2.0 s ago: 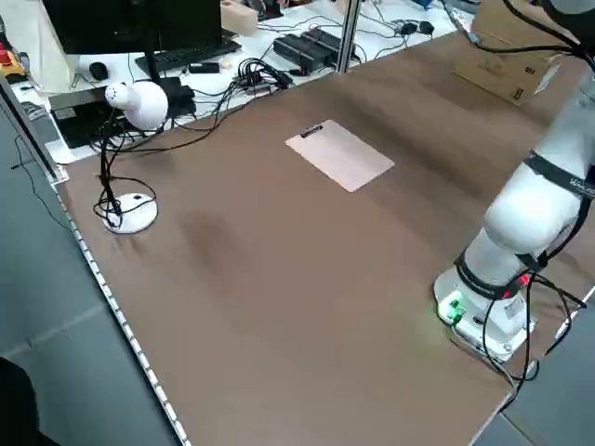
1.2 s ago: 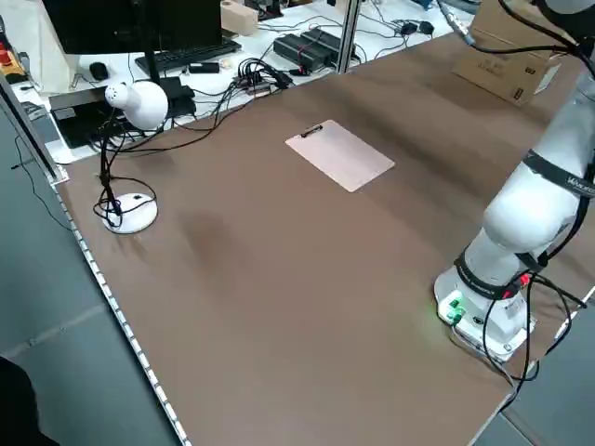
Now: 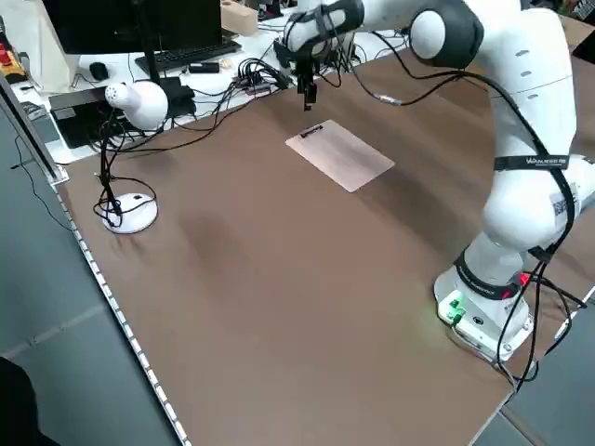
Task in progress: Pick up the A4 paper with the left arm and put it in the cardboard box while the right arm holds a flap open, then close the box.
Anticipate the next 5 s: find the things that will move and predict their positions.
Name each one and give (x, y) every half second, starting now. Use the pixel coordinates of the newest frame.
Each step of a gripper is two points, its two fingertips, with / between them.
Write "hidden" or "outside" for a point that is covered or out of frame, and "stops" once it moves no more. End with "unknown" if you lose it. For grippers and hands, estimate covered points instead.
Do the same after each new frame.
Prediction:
white A4 paper with clip: (340, 155) (340, 155) (340, 155) (340, 155) (337, 156) (333, 152) (328, 146) (324, 140) (339, 116) (354, 92) (374, 70)
brown cardboard box: (514, 52) (514, 52) (514, 52) (514, 52) (514, 52) (511, 54) (506, 58) (501, 62) (485, 73) (470, 84) (458, 94)
left gripper: (306, 111)/(312, 104) (305, 119)/(315, 116) (305, 127)/(317, 128) (304, 136)/(319, 139) (307, 134)/(316, 135) (306, 127)/(313, 127) (303, 117)/(310, 117) (300, 108)/(307, 107) (314, 82)/(321, 82) (328, 57)/(335, 57) (345, 34)/(352, 34)

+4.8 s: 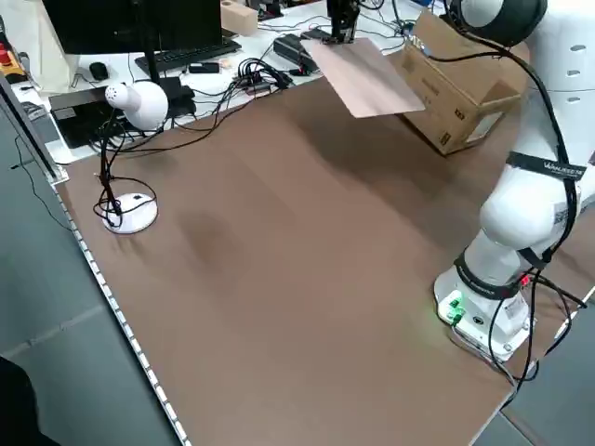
white A4 paper with clip: (363, 77) (390, 59) (415, 45) (437, 38) (461, 31) (482, 24) (489, 26) (497, 28) (490, 35) (479, 45) (469, 54)
brown cardboard box: (460, 91) (455, 97) (451, 102) stops
left gripper: (337, 42)/(343, 42) (358, 23)/(365, 23) (378, 9)/(384, 9) (394, 4)/(401, 3) outside outside outside outside outside outside (435, 22)/(441, 20)

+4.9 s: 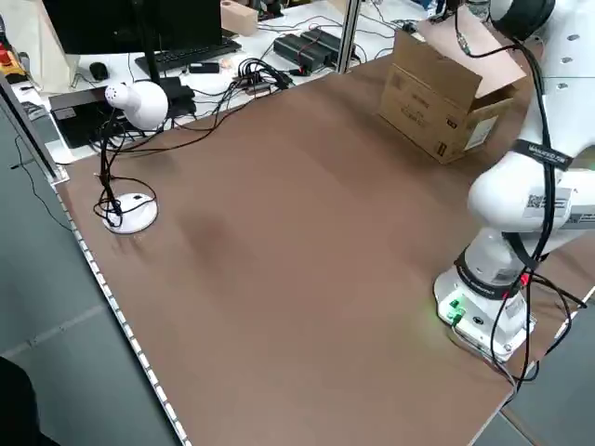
white A4 paper with clip: (470, 52) (464, 62) (461, 70) (458, 76) (456, 82) (453, 89) (452, 93) hidden hidden hidden hidden
left gripper: (436, 20)/(442, 19) (433, 30)/(439, 28) (430, 37)/(437, 35) (428, 42)/(435, 40) (427, 47)/(433, 45) (427, 51)/(433, 49) (429, 54)/(436, 52) (432, 56)/(441, 53) (428, 44)/(436, 41) (418, 22)/(424, 19) (400, 28)/(405, 26)

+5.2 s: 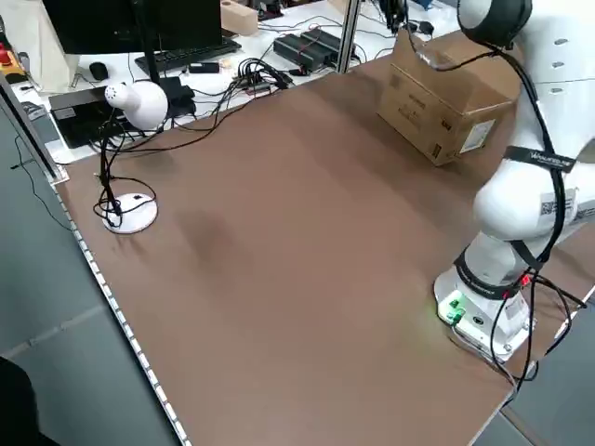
left gripper: (392, 33)/(397, 32) (414, 46)/(420, 44) (422, 58)/(428, 56) (421, 69)/(428, 68) (409, 39)/(414, 38) (381, 30)/(386, 28) (347, 23)/(352, 22) (319, 12)/(324, 11) (334, 9)/(339, 8) (347, 7)/(351, 6) (346, 8)/(350, 7)
right gripper: outside outside outside outside (470, 65)/(474, 64) (465, 72)/(470, 71) (461, 79)/(466, 78) (461, 80)/(466, 79) (461, 78)/(465, 77) (460, 77)/(465, 76) outside

